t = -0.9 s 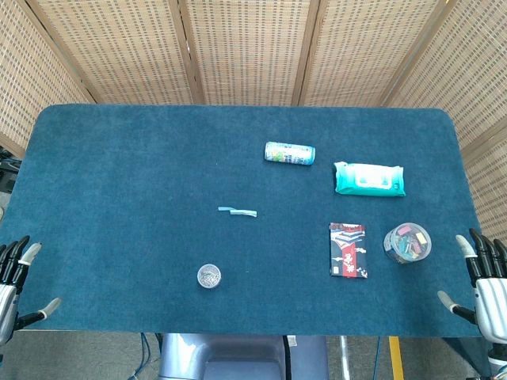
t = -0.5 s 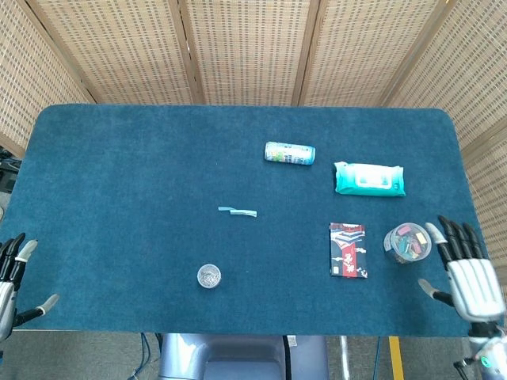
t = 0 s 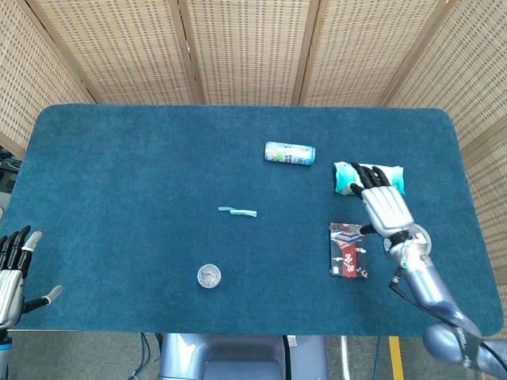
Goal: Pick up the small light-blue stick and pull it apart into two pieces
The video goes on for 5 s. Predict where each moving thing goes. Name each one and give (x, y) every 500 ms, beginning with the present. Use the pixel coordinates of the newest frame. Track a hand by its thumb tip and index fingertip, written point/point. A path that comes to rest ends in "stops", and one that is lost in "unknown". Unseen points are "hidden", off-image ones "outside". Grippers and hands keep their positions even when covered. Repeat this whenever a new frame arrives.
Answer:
short light-blue stick piece: (227, 209) (227, 209) (227, 209) (227, 209) (227, 209) (227, 213) (224, 212) (236, 206) stops
long light-blue stick piece: (243, 212) (243, 212) (243, 212) (243, 212) (243, 212) (243, 213) (241, 212) (256, 206) stops
left robot hand: (61, 287)/(41, 232) (61, 279)/(40, 225) (57, 277)/(34, 223) (54, 275)/(30, 222) (53, 275)/(29, 221) (56, 275)/(32, 222) (80, 259)/(64, 205) (153, 212)/(156, 167) (201, 214)/(209, 172) (218, 212)/(223, 188) (229, 212)/(231, 199)
right robot hand: (356, 230)/(350, 185) (269, 215)/(265, 191) (257, 218)/(254, 199) (248, 217)/(247, 204) (249, 215)/(247, 207) (250, 213)/(248, 208) (249, 212)/(248, 206) (264, 207)/(263, 201) (266, 209)/(265, 203) stops

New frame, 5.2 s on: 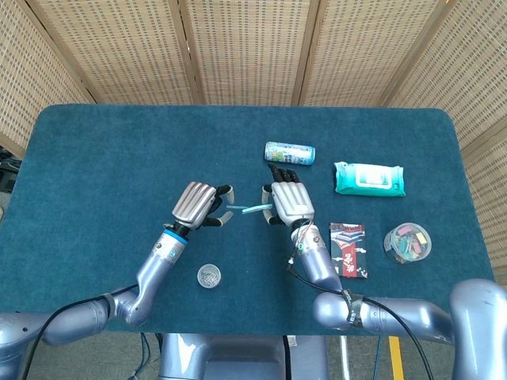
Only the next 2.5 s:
short light-blue stick piece: (237, 207) (239, 207) (240, 206) (195, 192) (162, 192) (162, 205)
long light-blue stick piece: (257, 208) (260, 209) (261, 207) (276, 201) (275, 215) (276, 206)
left robot hand: (231, 212)/(232, 203) (234, 210)/(234, 205) (234, 209)/(234, 204) (188, 195)/(188, 189) (154, 196)/(154, 188) (101, 216)/(89, 161)
right robot hand: (265, 210)/(265, 204) (268, 210)/(267, 204) (269, 208)/(269, 203) (285, 203)/(284, 196) (284, 217)/(280, 179) (317, 217)/(313, 162)

